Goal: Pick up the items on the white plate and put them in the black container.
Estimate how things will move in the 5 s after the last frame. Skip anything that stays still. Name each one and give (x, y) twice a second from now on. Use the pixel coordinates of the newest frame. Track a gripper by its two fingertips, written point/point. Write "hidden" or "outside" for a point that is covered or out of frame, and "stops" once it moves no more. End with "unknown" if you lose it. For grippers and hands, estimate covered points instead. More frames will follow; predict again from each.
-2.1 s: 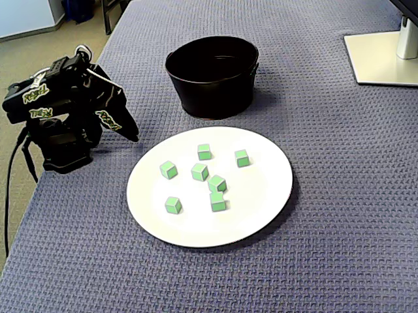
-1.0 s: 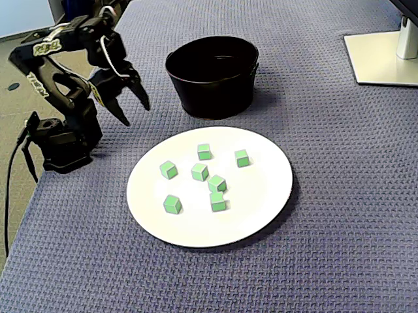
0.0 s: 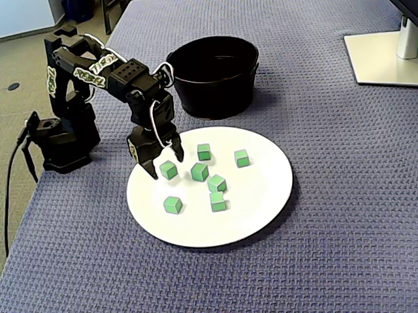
small green cube: (168, 170) (164, 173) (166, 99) (206, 10) (207, 70) (204, 85) hidden hidden hidden hidden (204, 85)
small green cube: (204, 152) (204, 152) (204, 152) (204, 152) (204, 152) (204, 152) (202, 152) (199, 152) (200, 135) (195, 65) (192, 22)
gripper: (156, 182)/(173, 174) (156, 182)/(158, 181) (157, 112)/(160, 111) (208, 26)/(209, 24) (204, 77)/(210, 71) (196, 38)/(220, 17) (182, 138)/(213, 142) (184, 157)/(210, 162) (187, 155)/(190, 156) (186, 46)/(188, 44) (197, 38)/(198, 37)

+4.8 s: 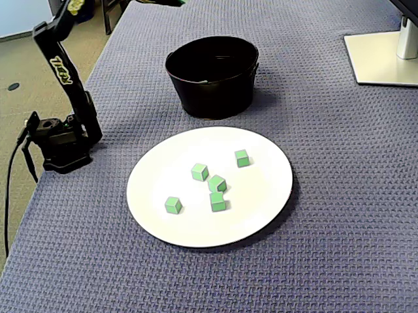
small green cube: (183, 0) (205, 55) (216, 76) stops
small green cube: (200, 172) (200, 172) (200, 172) (200, 172) (200, 172) (200, 172) (198, 174) (188, 96) hidden (211, 52) (207, 65)
gripper: (182, 8)/(183, 6) (205, 75)/(206, 74) (191, 40)/(209, 19) (167, 122)/(192, 102) (182, 173)/(206, 151) (192, 182)/(213, 162) (199, 187)/(205, 181) (197, 148)/(199, 147) outside (216, 75)/(217, 74) (197, 57)/(213, 39)

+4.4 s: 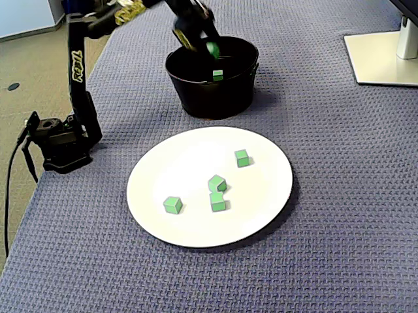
small green cube: (212, 50) (208, 62) (203, 75) (199, 85) (199, 85) (199, 85) (199, 85) (199, 85) (199, 85) hidden hidden
small green cube: (173, 205) (173, 205) (173, 205) (173, 205) (173, 205) (171, 209) (170, 196) (184, 140) (197, 84) hidden hidden
gripper: (215, 58)/(216, 57) (204, 73)/(222, 57) (158, 65)/(173, 47) (147, 184)/(170, 161) (162, 221)/(186, 196) (169, 228)/(177, 220) (167, 209)/(169, 208) (200, 18)/(201, 16) (204, 66)/(206, 65) (194, 46)/(217, 24) (204, 121)/(246, 106)

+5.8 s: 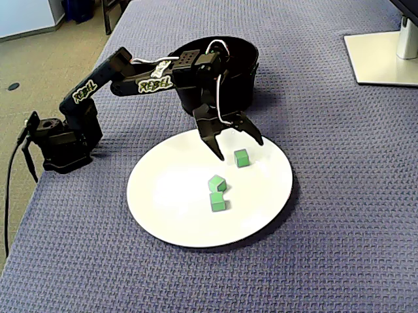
small green cube: (242, 158) (236, 159) (210, 75) hidden (201, 62) (214, 83) stops
small green cube: (217, 184) (217, 184) (217, 184) (217, 184) (217, 184) (217, 184) (217, 184) (216, 185) (215, 186) (214, 187) (204, 118)
gripper: (224, 161)/(252, 157) (229, 166)/(234, 165) (209, 112)/(212, 111) (172, 7)/(173, 5) (198, 73)/(199, 71) (181, 24)/outside (167, 142)/(212, 117) (195, 200)/(231, 174) (205, 194)/(234, 171) (210, 201)/(222, 191) (209, 189)/(211, 188)

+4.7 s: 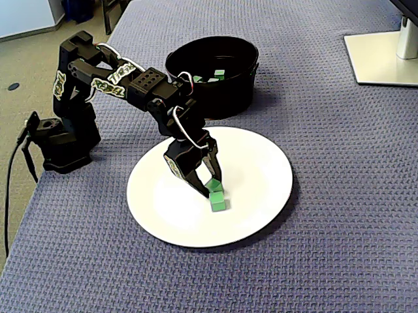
small green cube: (214, 187) (198, 71) (195, 38) (201, 60) (205, 78) stops
small green cube: (217, 202) (217, 202) (217, 202) (217, 202) (217, 202) (217, 202) (217, 202) (217, 202) (214, 202) (206, 203) (203, 124)
gripper: (211, 200)/(213, 198) (209, 123)/(211, 121) (178, 14)/(179, 13) (200, 73)/(202, 72) (191, 55)/(212, 36) (172, 105)/(212, 83) (192, 189)/(230, 188) (198, 202)/(232, 202) (201, 208)/(225, 207) (200, 208)/(202, 208) (190, 100)/(192, 99)

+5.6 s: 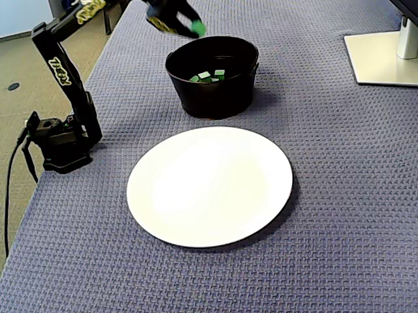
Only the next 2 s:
gripper: (200, 40)/(201, 38) (199, 79)/(204, 71) (149, 43)/(154, 22) (117, 91)/(121, 77) (137, 140)/(142, 126)

